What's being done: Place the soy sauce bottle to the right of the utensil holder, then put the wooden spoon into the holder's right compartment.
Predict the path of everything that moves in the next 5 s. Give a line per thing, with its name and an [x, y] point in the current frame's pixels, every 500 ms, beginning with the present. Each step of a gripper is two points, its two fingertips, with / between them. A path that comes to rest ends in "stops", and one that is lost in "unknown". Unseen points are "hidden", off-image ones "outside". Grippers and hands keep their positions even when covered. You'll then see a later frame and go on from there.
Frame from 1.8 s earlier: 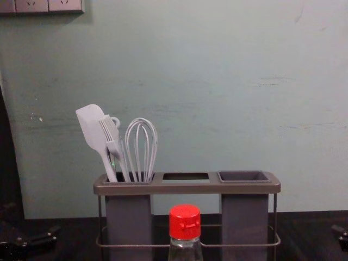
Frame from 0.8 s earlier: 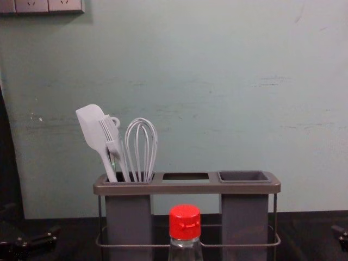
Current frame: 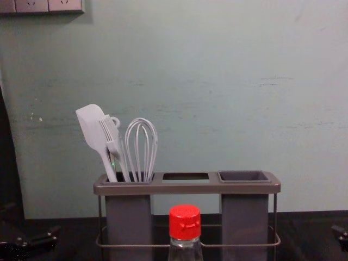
robot's right gripper: [337, 232]/outside [339, 225]/outside outside outside [277, 239]/[303, 208] [209, 249]/[238, 212] [172, 249]/[205, 211] [154, 245]/[189, 208] [155, 245]/[189, 208] [162, 236]/[182, 214] [167, 231]/[180, 216]

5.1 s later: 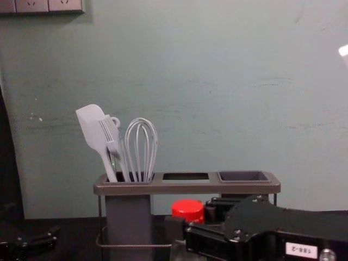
soy sauce bottle with red cap: [188, 234] [285, 232] [347, 253] [339, 219] [320, 215] [309, 215] [302, 216] stops
robot's right gripper: [169, 227]/[183, 212] [254, 205]/[265, 191] outside [340, 171]/outside [308, 174]/[321, 169] [295, 172]/[308, 166] [290, 175]/[302, 170] [289, 178]/[302, 172] [282, 180]/[309, 168] [292, 172]/[325, 159] [307, 153]/[341, 140]

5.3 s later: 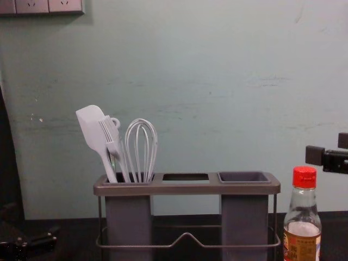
robot's right gripper: [308, 155]/[340, 140] [270, 207]/[297, 175] outside/[262, 234] outside outside outside outside outside outside outside outside

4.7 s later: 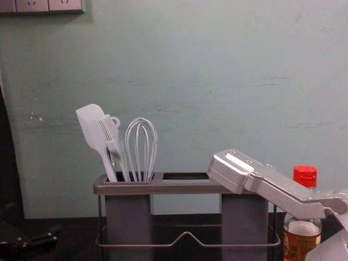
wooden spoon: hidden hidden hidden hidden hidden [237, 120] [227, 104] [218, 96] [216, 103] [216, 109] [215, 115]
robot's right gripper: outside outside outside outside [176, 192]/[211, 167] [177, 95]/[211, 78] [179, 61]/[212, 47] [175, 64]/[206, 49] [176, 77]/[206, 63] [173, 83]/[203, 67] [172, 87]/[202, 71]

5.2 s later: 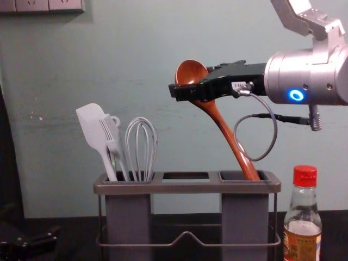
wooden spoon: [215, 117] [222, 120] [233, 117] [245, 128] [244, 142] [241, 158] [238, 170] [239, 174] [228, 178] stops
robot's right gripper: [174, 91]/[203, 74] [183, 92]/[213, 76] [198, 89]/[227, 70] [222, 103]/[248, 83] [220, 116]/[247, 97] [219, 132]/[245, 114] [216, 145]/[241, 127] [217, 148]/[243, 131] [215, 149]/[246, 128] [219, 147]/[252, 126] [264, 134]/[309, 107]

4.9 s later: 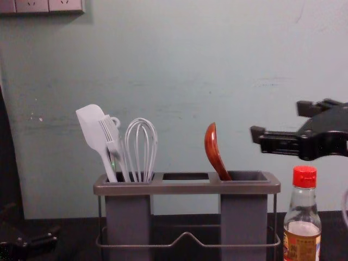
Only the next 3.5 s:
robot's right gripper: [254, 135]/[296, 108] [295, 163]/[345, 134] [320, 201]/outside [320, 220]/outside [320, 217]/outside stops

